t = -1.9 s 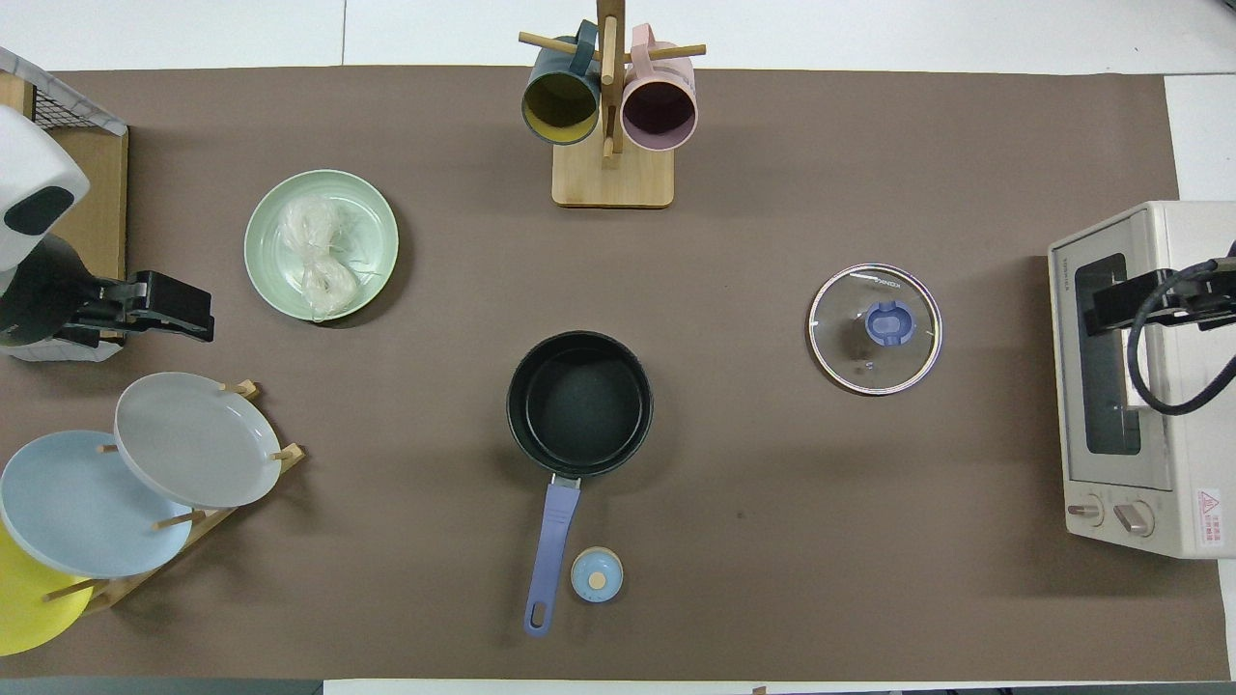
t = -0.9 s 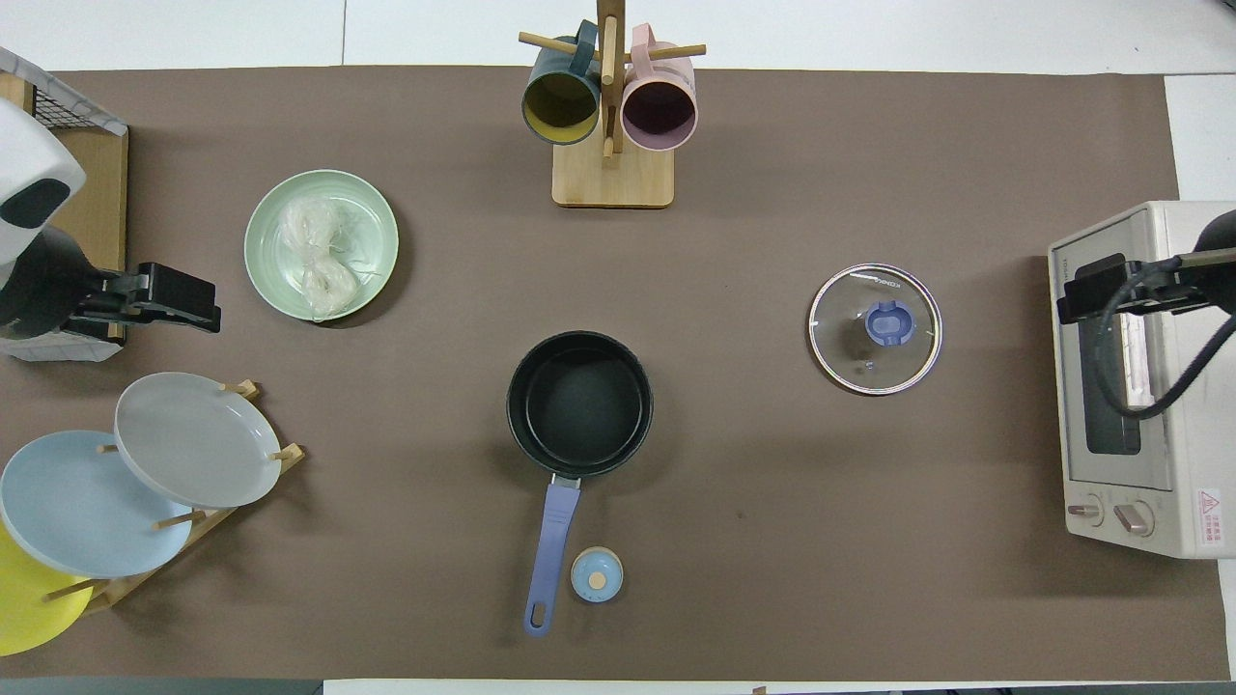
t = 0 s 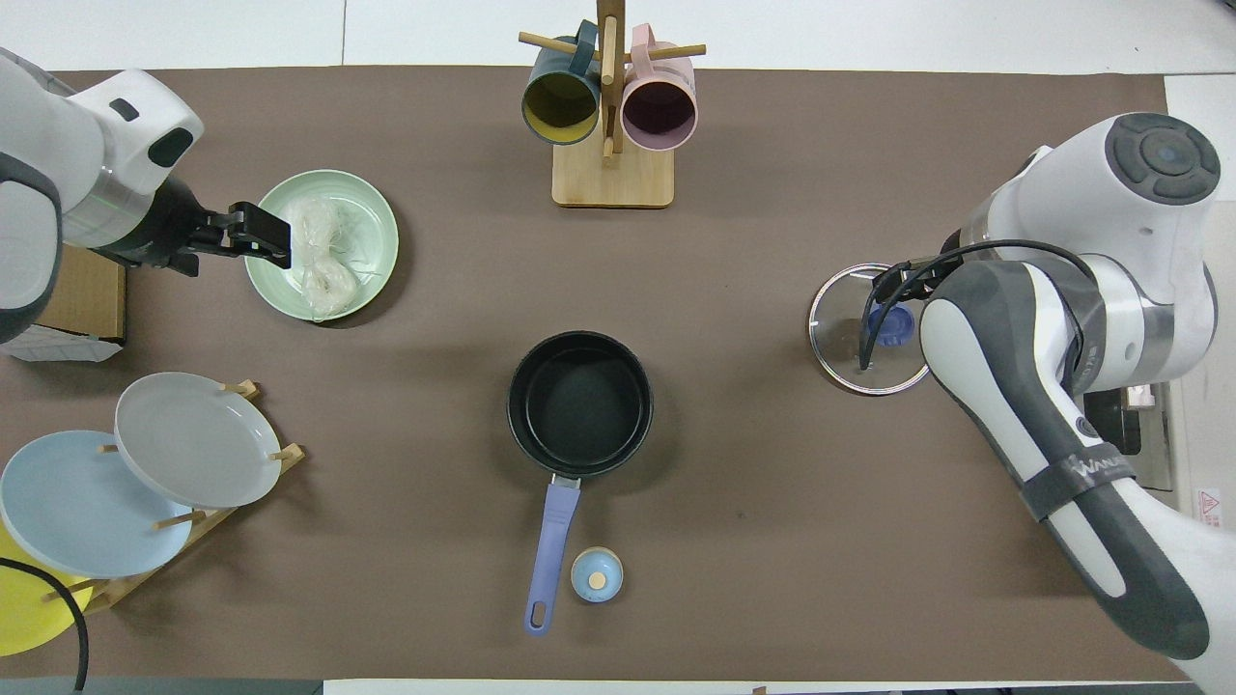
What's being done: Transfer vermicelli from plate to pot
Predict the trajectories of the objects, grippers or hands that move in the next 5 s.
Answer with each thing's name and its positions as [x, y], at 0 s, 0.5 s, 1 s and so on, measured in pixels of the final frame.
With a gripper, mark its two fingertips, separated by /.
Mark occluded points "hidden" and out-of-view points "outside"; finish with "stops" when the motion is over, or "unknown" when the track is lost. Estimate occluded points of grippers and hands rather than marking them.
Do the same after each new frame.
white vermicelli bundle: [319, 257] [319, 257] [319, 257] [319, 257] [319, 257] [316, 264] [398, 328] [542, 423] [581, 434] [591, 425] [585, 413]
glass lid with blue knob: [875, 328] [875, 328] [875, 328] [875, 328] [875, 328] [873, 322] [889, 313] [920, 310] [949, 312] [977, 313] [975, 315]
robot's left gripper: [280, 255]/[194, 263] [317, 231]/[242, 240] [331, 222]/[261, 229] [330, 230]/[265, 239] [318, 237]/[298, 240] [305, 228]/[289, 230] [382, 266]/[361, 272] [539, 374]/[519, 379] [587, 415]/[571, 419] [589, 392]/[574, 397] [578, 383]/[564, 387]
robot's right gripper: [961, 289]/[886, 298] [939, 311]/[869, 319] [926, 319]/[858, 327] [916, 323]/[856, 332] [908, 326]/[861, 333] [908, 320]/[860, 327] [925, 305]/[873, 315] [963, 302]/[905, 312] [1021, 305]/[955, 316] stops

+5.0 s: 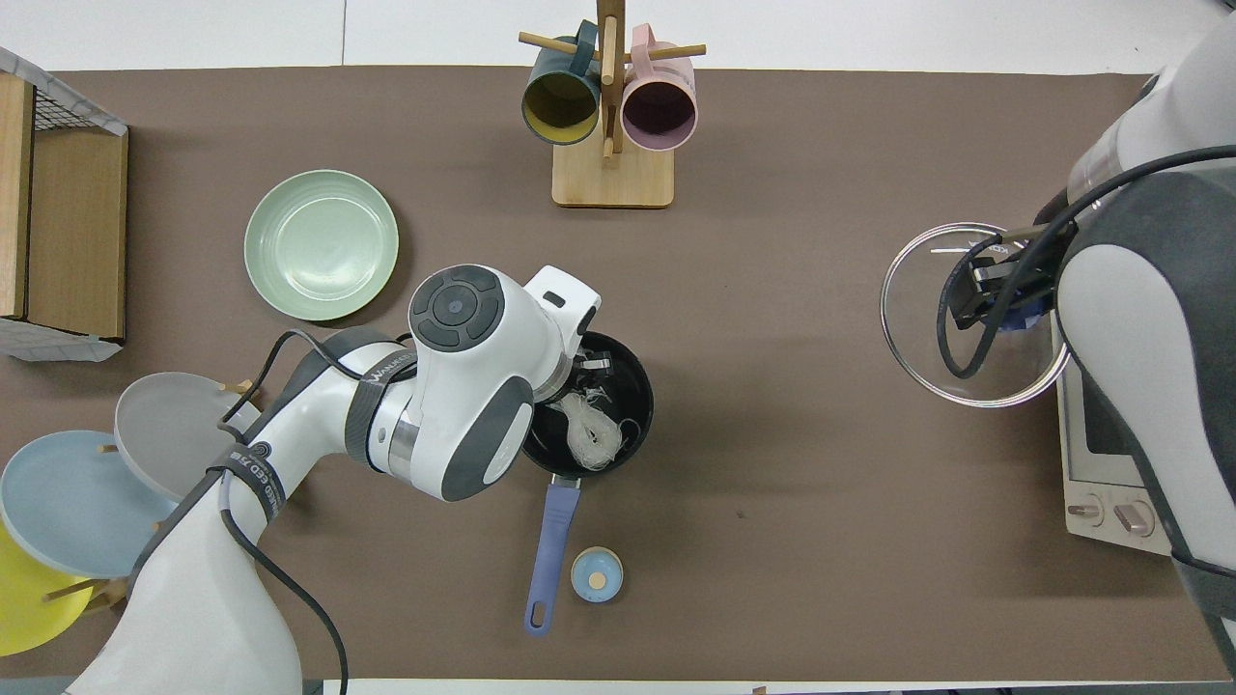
glass lid with blue knob: [975, 315] [966, 317] [947, 317] [816, 317] [670, 339] hidden hidden hidden hidden hidden hidden
robot's left gripper: [578, 383]/[564, 387] [585, 377]/[544, 386] [490, 310]/[400, 331] [293, 298]/[193, 302] [241, 307]/[137, 307] [236, 318]/[129, 317] [246, 307]/[141, 311] [250, 315]/[146, 319] [256, 324]/[153, 329] stops
robot's right gripper: [1029, 305]/[961, 317] [1019, 306]/[952, 318] [1003, 306]/[937, 319] [871, 308]/[804, 318] [707, 338]/[643, 343] [603, 388]/[545, 391] [597, 384]/[541, 388] [599, 390]/[545, 394] [603, 400]/[550, 404] stops

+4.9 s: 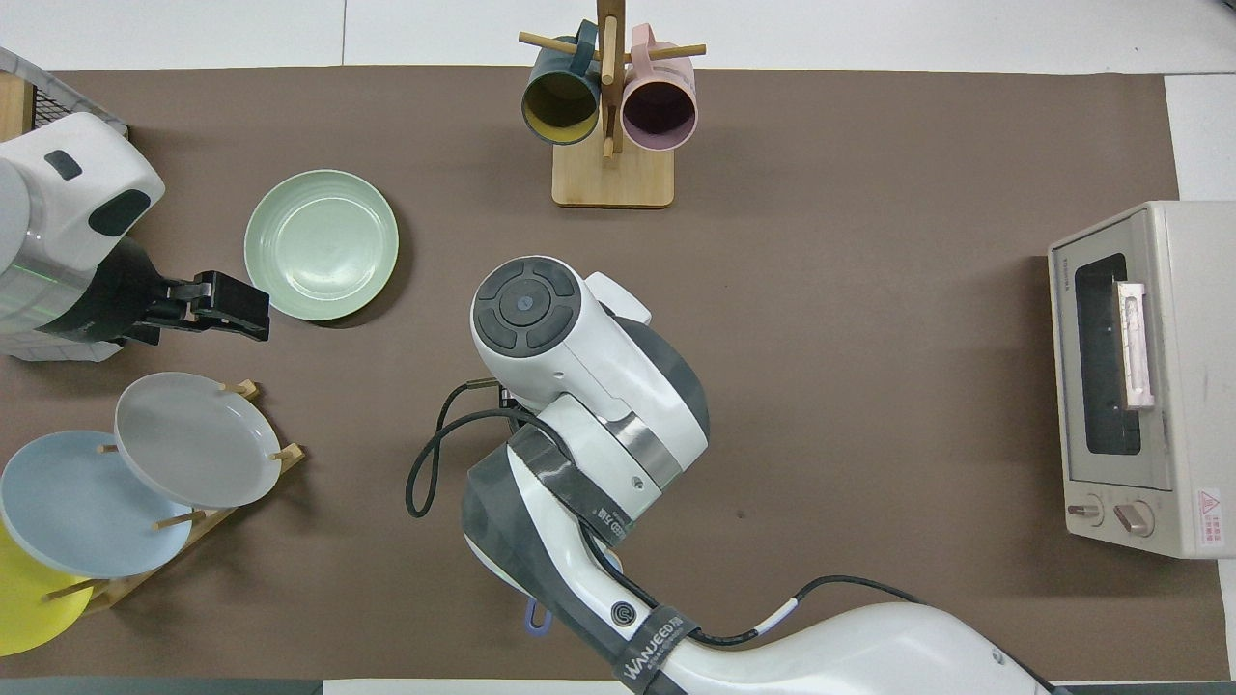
robot's left gripper: [256, 325]/[153, 331] [248, 324]/[144, 330] [241, 323]/[136, 329] [236, 323]/[131, 329] [225, 321]/[119, 328] stops
robot's right gripper: [607, 405]/[555, 409] [622, 383]/[545, 387] [740, 286]/[652, 279] [941, 273]/[838, 269] [1067, 275]/[962, 267] [1090, 290]/[986, 287] [1109, 351]/[1002, 348] [1138, 337]/[1032, 334] [1132, 319]/[1027, 319] [1145, 321]/[1040, 319] [1183, 313]/[1078, 306]

